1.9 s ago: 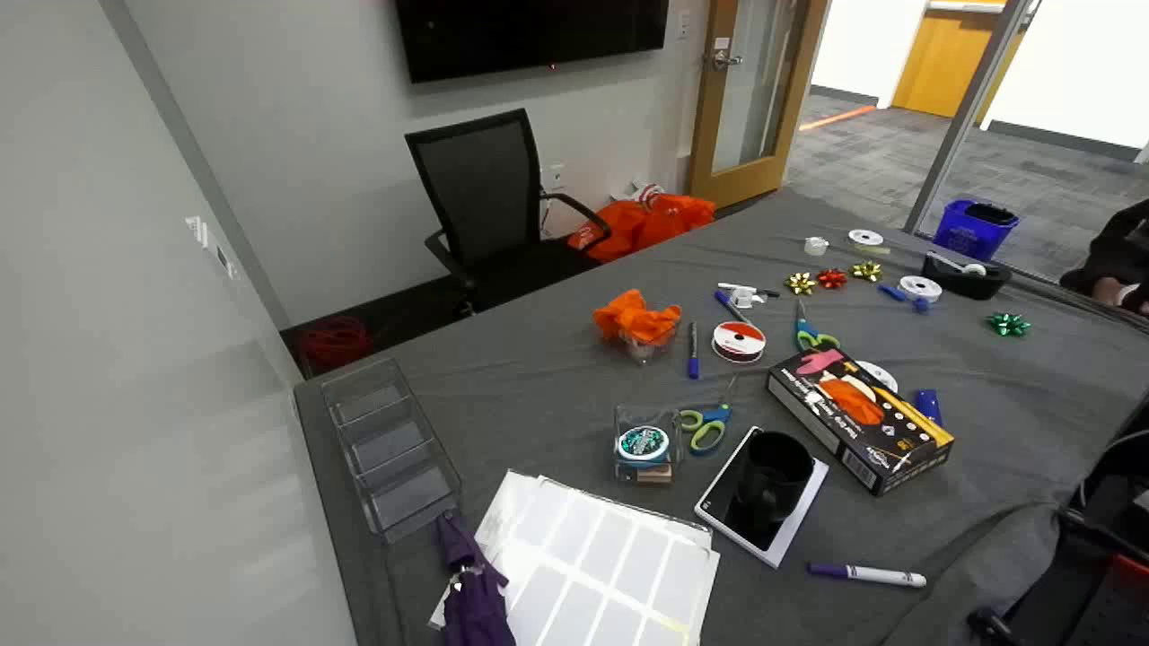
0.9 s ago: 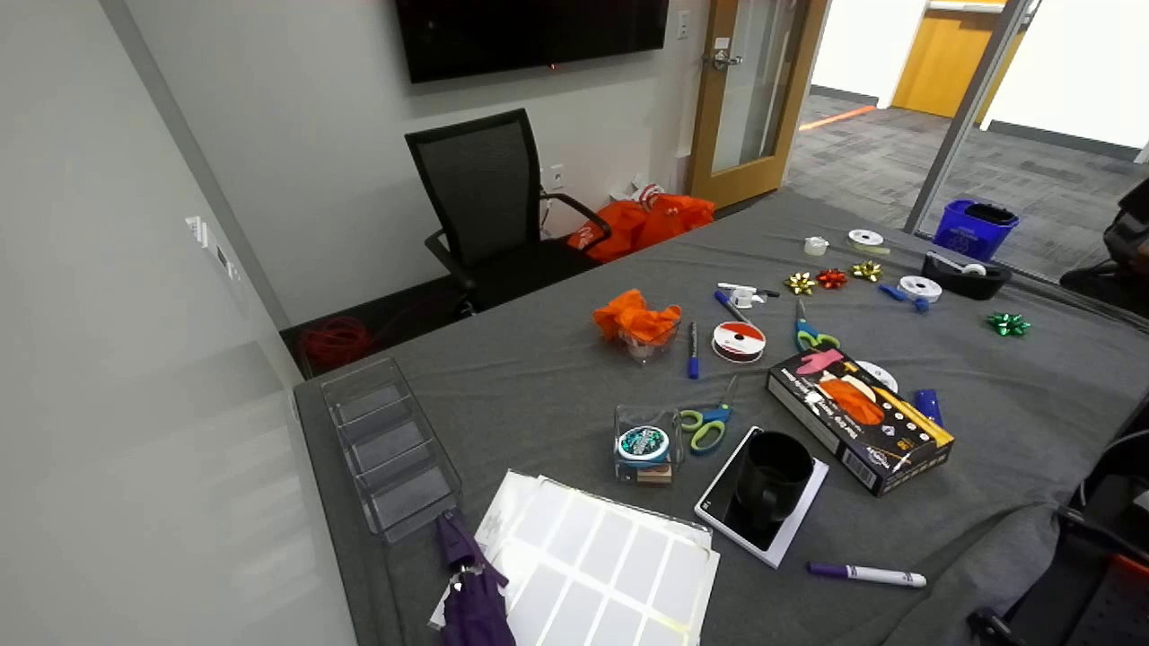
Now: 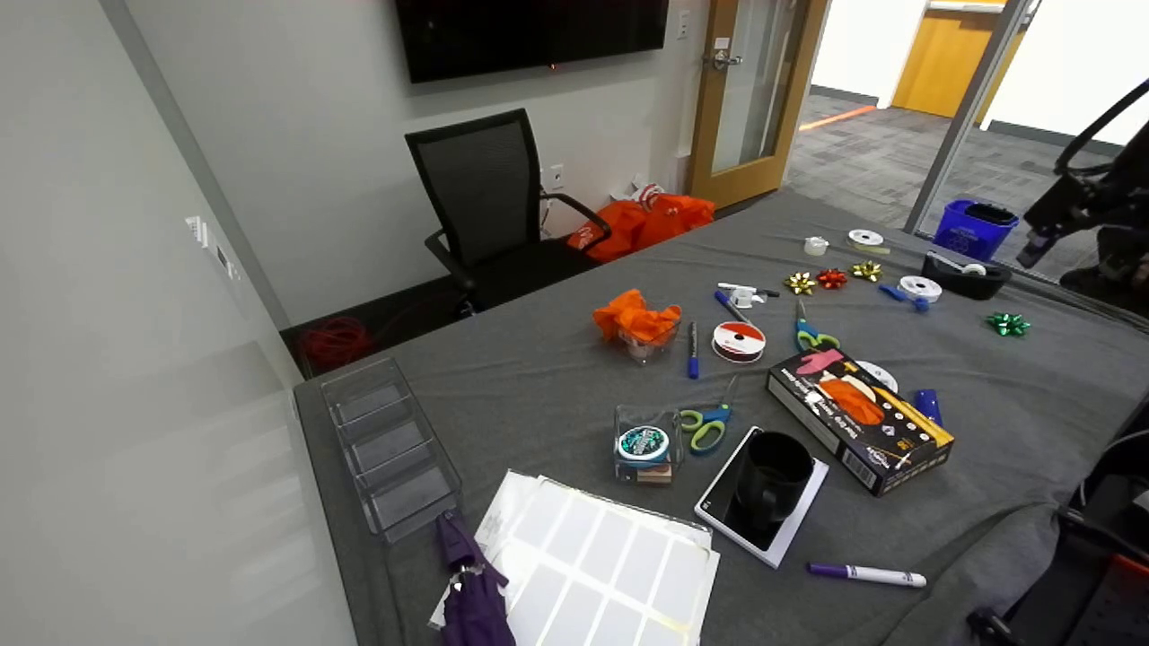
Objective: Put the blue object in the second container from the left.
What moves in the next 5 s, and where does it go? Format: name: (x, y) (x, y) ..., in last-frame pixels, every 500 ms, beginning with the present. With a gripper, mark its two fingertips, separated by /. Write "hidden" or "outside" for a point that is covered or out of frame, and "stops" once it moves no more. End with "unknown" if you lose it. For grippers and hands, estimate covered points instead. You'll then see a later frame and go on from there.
gripper: (1103, 269)/(1028, 260) (1067, 261)/(1002, 248) (1062, 264)/(998, 250) (1033, 310)/(967, 295) (1010, 354)/(945, 342) (986, 361)/(927, 354) (984, 365)/(925, 358) (968, 389)/(911, 381) (956, 413)/(900, 406) (961, 419)/(905, 413) (963, 418)/(915, 413)

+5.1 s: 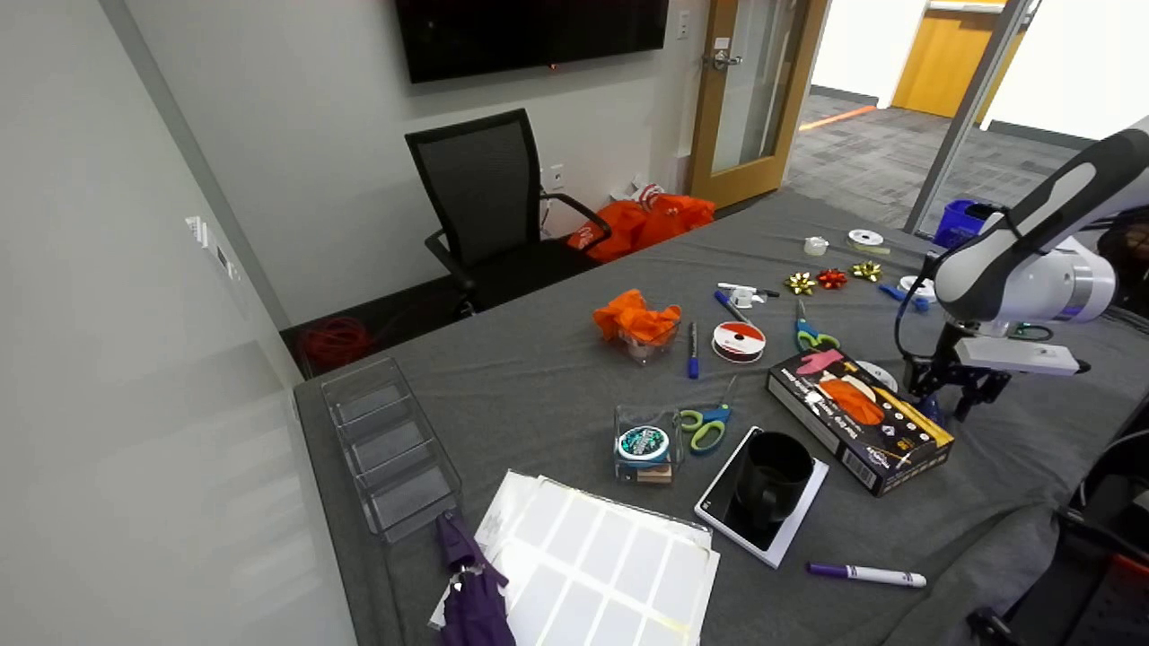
blue plastic clip: (930, 411) (935, 413) (940, 414) (941, 415) (947, 409) (956, 397) (962, 386) (958, 373) (962, 368) (969, 369) (983, 374)
gripper: (958, 417)/(918, 413) (946, 412)/(925, 410) (946, 405)/(933, 404) (946, 405)/(935, 403) (950, 403)/(939, 402) (962, 383)/(950, 382) (968, 375)/(957, 374) (960, 368)/(949, 366) (964, 360)/(954, 357) (971, 362)/(960, 360) (985, 362)/(973, 362)

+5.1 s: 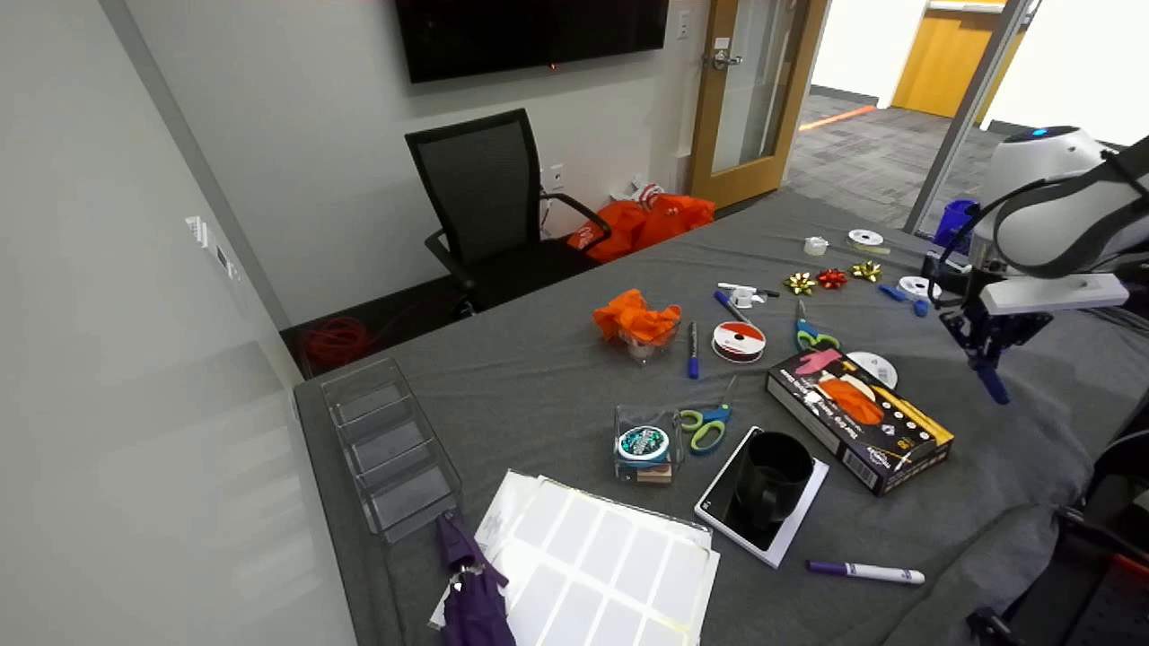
blue plastic clip: (987, 375) (988, 377) (935, 373) (896, 358) (874, 347) (843, 353) (772, 367) (700, 377) (670, 392) (672, 409) (671, 413)
gripper: (988, 362)/(975, 363) (989, 364)/(976, 365) (942, 364)/(930, 362) (918, 341)/(907, 338) (883, 343)/(871, 338) (870, 346)/(859, 341) (778, 373)/(769, 366) (719, 379)/(711, 371) (689, 388)/(683, 379) (694, 406)/(687, 398) (688, 406)/(681, 397)

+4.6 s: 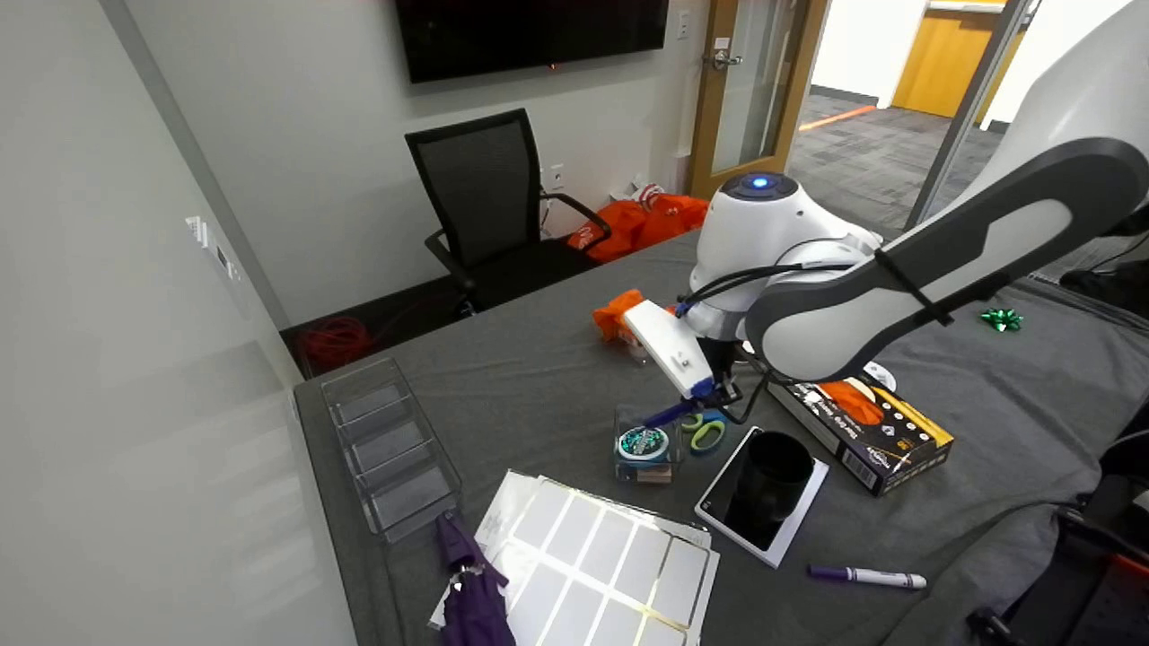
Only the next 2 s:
blue plastic clip: (673, 413) (671, 413) (666, 423) (660, 438) (650, 435)
gripper: (694, 407)/(687, 399) (689, 405)/(682, 397) (689, 405)/(682, 398) (682, 427)/(669, 417) (693, 431)/(654, 402)

